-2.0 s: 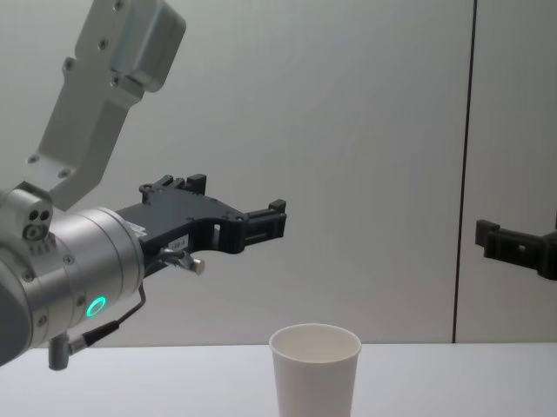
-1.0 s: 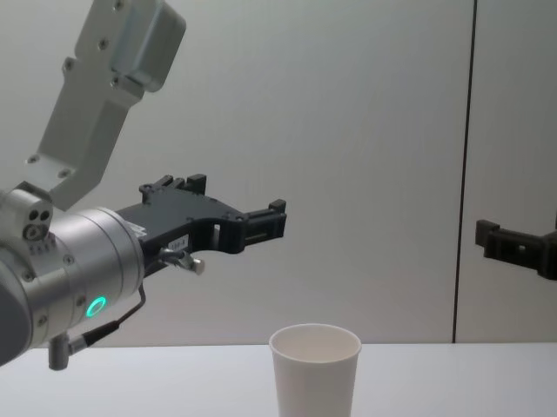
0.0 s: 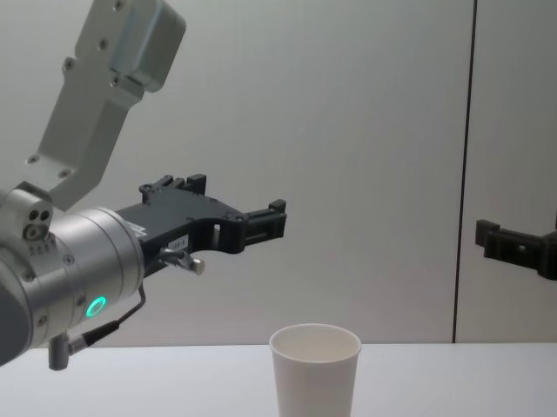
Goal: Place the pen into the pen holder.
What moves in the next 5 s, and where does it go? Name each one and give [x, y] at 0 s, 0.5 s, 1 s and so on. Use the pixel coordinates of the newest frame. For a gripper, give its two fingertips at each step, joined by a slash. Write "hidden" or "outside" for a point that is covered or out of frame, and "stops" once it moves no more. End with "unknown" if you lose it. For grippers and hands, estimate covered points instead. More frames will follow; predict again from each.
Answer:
right gripper: [483, 229]/[555, 215] [477, 232]/[555, 219] [462, 252]/[542, 238] [452, 296]/[532, 284] [444, 349]/[522, 341] [438, 393]/[515, 383] outside outside outside outside outside

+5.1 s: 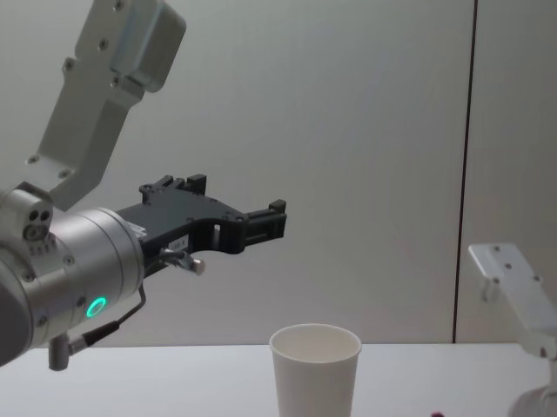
black marker with red ends: [470, 415] [457, 381] [440, 345] [409, 308] [377, 270] [350, 246] [330, 241] [317, 254] [307, 271] [298, 344] [302, 367]
right gripper: outside outside [416, 322]/[435, 316] [387, 284]/[406, 278] [358, 246]/[377, 240] [333, 222]/[352, 216] [313, 218]/[332, 212] [300, 233]/[319, 227] [290, 250]/[308, 243] [272, 262]/[306, 250] [259, 265]/[319, 246]

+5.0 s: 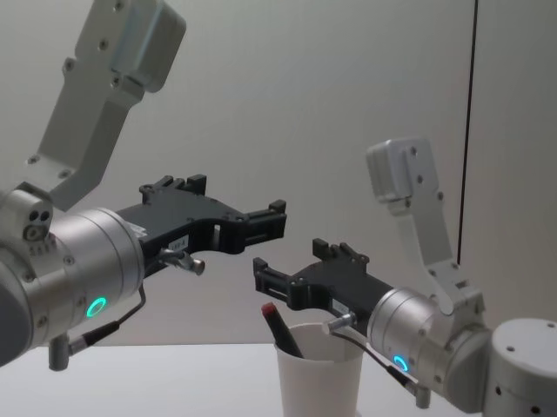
left gripper: [199, 180]/[278, 206] [199, 180]/[278, 206] [199, 180]/[278, 206] [199, 180]/[278, 206] [199, 180]/[278, 206] [199, 180]/[278, 206] [199, 180]/[278, 206] [197, 195]/[276, 218] [186, 238]/[264, 251] [168, 308]/[245, 315] [152, 375]/[229, 378]
right gripper: [259, 265]/[319, 246] [270, 252]/[336, 234] [313, 237]/[382, 224] [367, 232]/[442, 223] [426, 242]/[507, 236] [464, 249]/[532, 244] [502, 256]/[555, 252] [509, 257]/[555, 253] stops

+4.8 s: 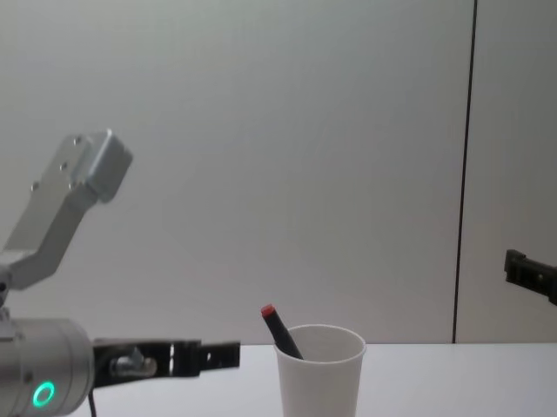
black and clear ballpoint pen: hidden hidden hidden hidden hidden hidden hidden [164, 415] [148, 378] [146, 308] [149, 232]
left gripper: [157, 349]/[233, 353] [146, 414]/[222, 415] outside outside outside outside outside outside [129, 370]/[148, 376] [130, 309]/[150, 316] [132, 232]/[153, 241]

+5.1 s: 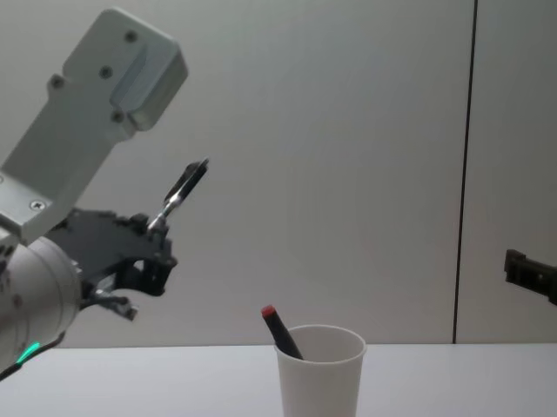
black and clear ballpoint pen: [158, 222] [218, 182] [276, 159] [295, 153] [303, 150] [305, 149] stops
left gripper: [141, 221]/[162, 229] [199, 185]/[218, 194] [252, 166]/[271, 175] [268, 161]/[287, 172] [276, 159]/[295, 170] stops
right gripper: [512, 258]/[555, 254] [512, 258]/[555, 254] [512, 258]/[555, 254] [512, 258]/[555, 254] [491, 236]/[540, 238] [457, 198]/[512, 211] [423, 161]/[484, 184] [382, 131]/[443, 166] [351, 113]/[409, 156] [328, 100]/[385, 147] [311, 92]/[363, 139]

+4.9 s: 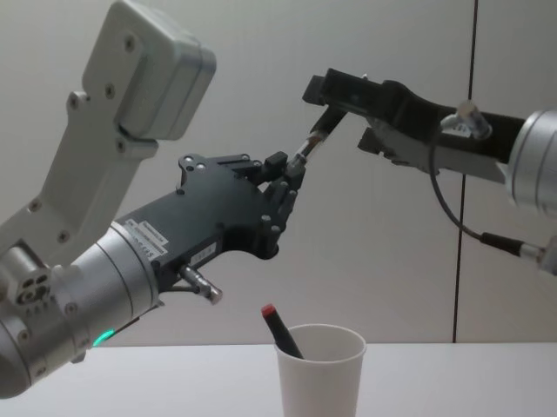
black and clear ballpoint pen: [307, 148] [307, 148] [307, 148] [307, 148] [312, 144] [320, 141] [341, 150] [360, 181] [362, 216] [353, 261] [333, 368]
left gripper: [280, 158]/[298, 170] [280, 158]/[298, 170] [280, 158]/[298, 170] [280, 158]/[298, 170] [270, 149]/[314, 180] [258, 141]/[328, 189] [253, 138]/[332, 193] stops
right gripper: [311, 89]/[366, 140] [312, 101]/[349, 135] [315, 107]/[338, 128] [318, 109]/[332, 122] [321, 104]/[335, 116] [329, 101]/[343, 112] [345, 111]/[360, 119] [359, 145]/[374, 149] [359, 182]/[376, 183] [348, 208]/[376, 208] [324, 216]/[381, 215]

